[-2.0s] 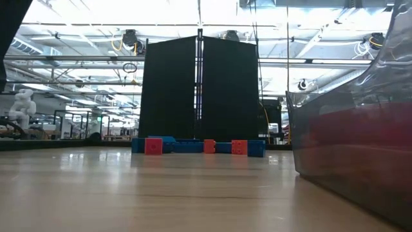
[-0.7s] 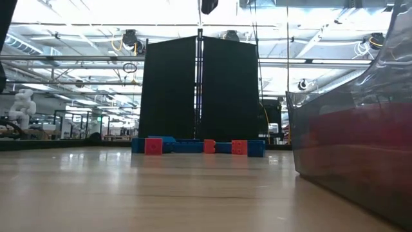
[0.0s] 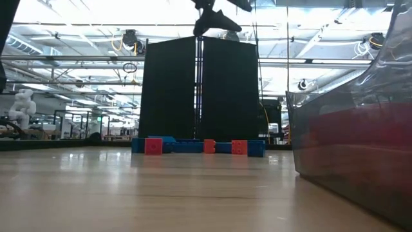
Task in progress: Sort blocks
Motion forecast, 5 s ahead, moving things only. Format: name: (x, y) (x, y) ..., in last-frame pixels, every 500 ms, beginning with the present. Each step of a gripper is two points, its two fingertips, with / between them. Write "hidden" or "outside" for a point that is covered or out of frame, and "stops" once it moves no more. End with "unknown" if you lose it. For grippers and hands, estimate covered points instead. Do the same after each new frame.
robot's left gripper: (246, 23)/(256, 4) (261, 69)/(270, 58) (262, 124)/(268, 125) (260, 128)/(265, 131) (261, 145)/(264, 149) (261, 147)/(263, 148) (274, 88)/(278, 85) (287, 2)/outside outside outside outside
robot's right gripper: outside outside outside outside outside outside (387, 57)/(374, 60) outside outside outside outside

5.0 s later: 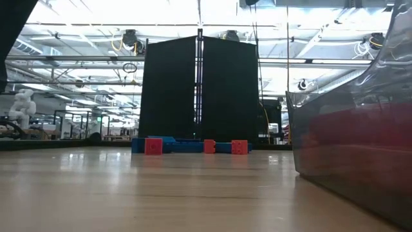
red block: (239, 147) (239, 147) (239, 147) (239, 147) (239, 147) (239, 147) (239, 147) (239, 147) (239, 147) (238, 147) (249, 120)
robot's left gripper: outside outside outside outside outside (253, 44)/(259, 26) (236, 62)/(243, 53) (248, 104)/(253, 103) (245, 128)/(247, 132) (242, 137)/(242, 142) (244, 137)/(246, 138)
robot's right gripper: outside outside outside outside outside/(346, 4) outside outside outside outside outside outside

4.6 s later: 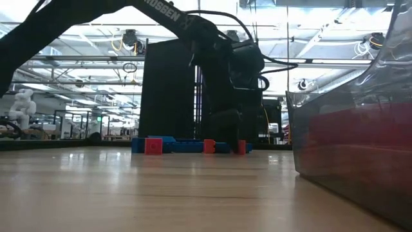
red block: (238, 147) (252, 114) (261, 92) hidden hidden hidden hidden hidden hidden hidden hidden
robot's left gripper: (242, 137)/(242, 141) (244, 134)/(246, 135) (283, 35)/(286, 30) outside outside outside (233, 56)/(241, 51) (211, 102)/(223, 100) (208, 113)/(225, 110) (209, 128)/(226, 125) (208, 137)/(224, 134)
robot's right gripper: outside outside outside outside outside outside outside outside/(409, 82) stops

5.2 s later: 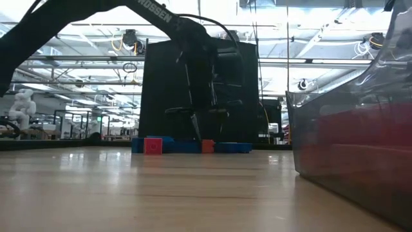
red block: (208, 146) (207, 146) (216, 129) (251, 83) (303, 18) (318, 3) (334, 16) (356, 82) (362, 106) stops
robot's left gripper: (206, 136)/(222, 134) (207, 144)/(220, 143) (214, 139)/(220, 138) (249, 84)/(255, 81) outside (329, 3)/outside (345, 15)/(358, 0) (372, 20)/outside (276, 45)/(300, 23) (165, 97)/(173, 103) (148, 125)/(154, 131)

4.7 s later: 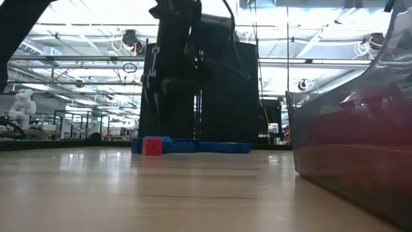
red block: (152, 146) (159, 147) (166, 147) (170, 147) (170, 147) (170, 147) (172, 147) hidden hidden hidden (378, 4)
robot's left gripper: (162, 115)/(170, 120) (150, 135)/(155, 141) (164, 143)/(167, 145) (174, 110)/(174, 110) (186, 107)/(192, 106) (175, 116)/(190, 114) (170, 142)/(185, 145) (180, 139)/(185, 140) outside (363, 7)/outside outside
robot's right gripper: outside outside/(411, 83) outside/(411, 83) outside/(407, 82) outside/(406, 82) outside/(407, 82) outside/(406, 82) outside/(405, 82) outside/(410, 97) outside outside

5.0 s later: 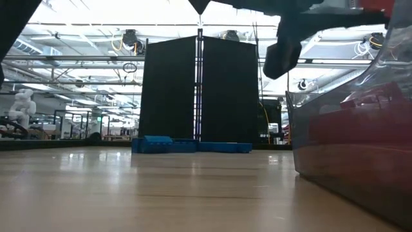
red block: (378, 4) (381, 56) (385, 108) stops
orange block: hidden hidden hidden hidden hidden hidden hidden hidden (245, 145) (283, 148) (284, 148)
robot's left gripper: outside outside (234, 32)/(247, 23) (227, 97)/(238, 91) (220, 115)/(231, 111) (228, 128)/(240, 124) (227, 134)/(239, 133) (229, 136)/(241, 134) (225, 132)/(231, 131) (236, 96)/(236, 96) (220, 36)/(220, 36)
robot's right gripper: outside outside outside outside outside/(406, 100) (406, 97)/(399, 101) (406, 97)/(399, 101) (406, 97)/(398, 101) (407, 97)/(400, 101) (403, 97)/(398, 101) (311, 60)/(317, 60)

